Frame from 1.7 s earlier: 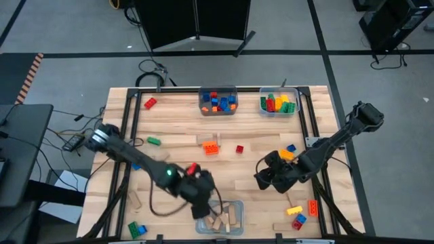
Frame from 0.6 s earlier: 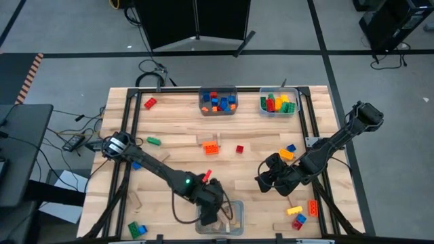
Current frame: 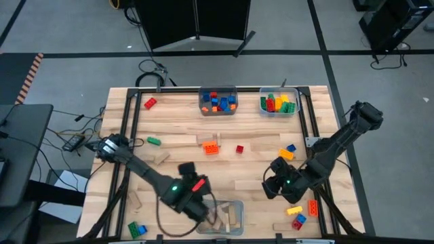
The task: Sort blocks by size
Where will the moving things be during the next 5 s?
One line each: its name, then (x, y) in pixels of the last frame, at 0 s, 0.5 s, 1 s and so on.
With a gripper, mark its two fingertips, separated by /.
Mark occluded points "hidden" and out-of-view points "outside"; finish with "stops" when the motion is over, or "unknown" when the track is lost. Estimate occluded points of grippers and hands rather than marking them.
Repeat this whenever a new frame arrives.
robot's left gripper: (200, 178)/(202, 187) (181, 172)/(184, 181) (178, 175)/(179, 184) (175, 167)/(177, 175) (174, 169)/(176, 177) (173, 169)/(176, 177) (176, 172)/(178, 180) (180, 175)/(182, 183) (184, 178)/(186, 185) (188, 180)/(190, 188) (188, 180)/(190, 188)
robot's right gripper: (262, 184)/(266, 181) (270, 194)/(272, 193) (275, 197)/(275, 197) (275, 194)/(276, 193) (284, 202)/(284, 202) (280, 216)/(282, 214) (273, 235)/(277, 224) (280, 234)/(282, 219) (282, 232)/(284, 223) (279, 224)/(281, 218) (241, 216)/(244, 211)

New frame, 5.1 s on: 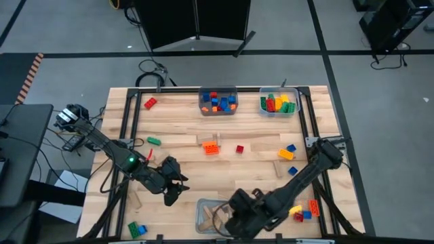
robot's right gripper: (235, 215)/(238, 211) (232, 222)/(238, 214) (249, 207)/(254, 199) (258, 164)/(264, 156) (282, 139)/(290, 136) (286, 140)/(296, 134) (288, 145)/(299, 137) (291, 153)/(301, 145) (294, 157)/(300, 152) (286, 151)/(293, 146) (249, 125)/(255, 120)

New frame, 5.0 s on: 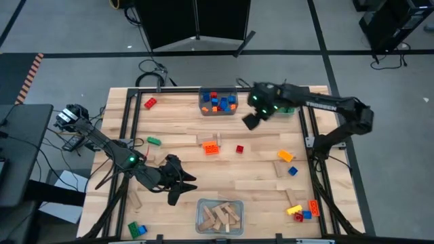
robot's left gripper: (197, 180)/(197, 187) (198, 180)/(199, 187) (197, 165)/(198, 171) (186, 143)/(186, 148) (172, 115)/(176, 121) (166, 107)/(170, 113) (153, 95)/(158, 101) (150, 100)/(156, 106) (153, 109)/(160, 114) (149, 106)/(155, 110) (155, 94)/(162, 98)
robot's right gripper: (249, 125)/(255, 120) (219, 101)/(225, 96) (223, 101)/(230, 96) (222, 101)/(231, 96) (230, 96)/(241, 91) (245, 112)/(256, 107) (250, 130)/(260, 127) (250, 136)/(259, 133) (251, 141)/(259, 136) stops

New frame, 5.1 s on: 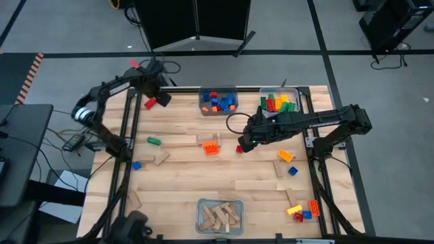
long red brick: (151, 103) (151, 103) (151, 103) (151, 103) (151, 103) (152, 103) (155, 103) (159, 102) (187, 99) (214, 99) (229, 101)
robot's left gripper: (155, 96)/(161, 100) (151, 98)/(157, 103) (148, 96)/(154, 102) (147, 93)/(156, 102) (147, 91)/(157, 99) (146, 98)/(155, 106) (151, 102)/(155, 106) (158, 100)/(163, 102) (179, 94)/(184, 97) (214, 96)/(218, 99) (231, 99)/(235, 102)
robot's right gripper: (249, 140)/(258, 136) (249, 139)/(257, 135) (249, 138)/(257, 135) (249, 138)/(257, 135) (249, 138)/(257, 135) (249, 138)/(257, 135) (248, 138)/(257, 134) (254, 139)/(263, 134) (255, 144)/(260, 141) (252, 135)/(257, 132) (238, 123)/(247, 116)

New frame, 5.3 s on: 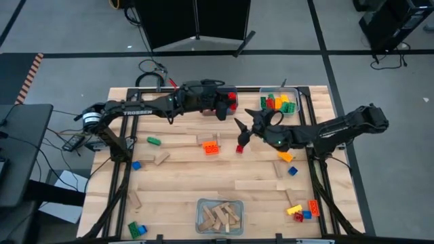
long red brick: (232, 101) (233, 101) (234, 100) (237, 101) (240, 100) (256, 94) hidden hidden (278, 105) stops
robot's left gripper: (232, 96)/(236, 99) (232, 96)/(236, 100) (234, 95)/(237, 100) (238, 101)/(241, 105) (237, 100)/(242, 106) (222, 76)/(227, 84) (201, 83)/(206, 91) (186, 95)/(191, 102) (179, 90)/(184, 97) (167, 108)/(173, 116) (160, 146)/(166, 154)
robot's right gripper: (235, 118)/(245, 109) (229, 110)/(237, 102) (229, 105)/(236, 98) (231, 105)/(236, 101) (231, 106)/(236, 101) (248, 94)/(254, 92) (268, 97)/(274, 97) (270, 102)/(277, 103) (269, 102)/(279, 103) (266, 106)/(274, 106) (260, 131)/(267, 128)

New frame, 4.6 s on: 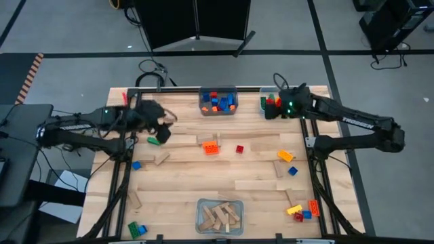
robot's left gripper: (167, 114)/(173, 123) (158, 156)/(164, 164) (145, 186)/(152, 192) (139, 201)/(147, 209) (149, 220)/(157, 228) (141, 224)/(148, 232) (140, 228)/(147, 237) (140, 230)/(147, 239) (139, 231)/(146, 239) (142, 230)/(146, 236) (154, 202)/(157, 208)
robot's right gripper: (264, 110)/(272, 109) (260, 135)/(266, 132) (258, 143)/(264, 139) stops

